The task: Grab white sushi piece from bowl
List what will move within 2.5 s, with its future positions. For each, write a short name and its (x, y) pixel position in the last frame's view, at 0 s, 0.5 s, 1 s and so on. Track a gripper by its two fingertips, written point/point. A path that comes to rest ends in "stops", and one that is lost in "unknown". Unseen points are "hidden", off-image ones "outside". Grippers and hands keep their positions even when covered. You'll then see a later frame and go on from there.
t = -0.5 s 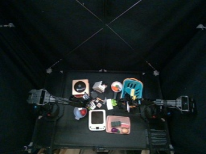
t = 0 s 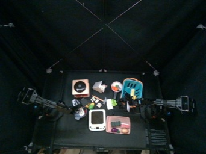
robot's left gripper: (84, 104)/(87, 110) (80, 105)/(83, 111) (80, 106)/(82, 113) stops

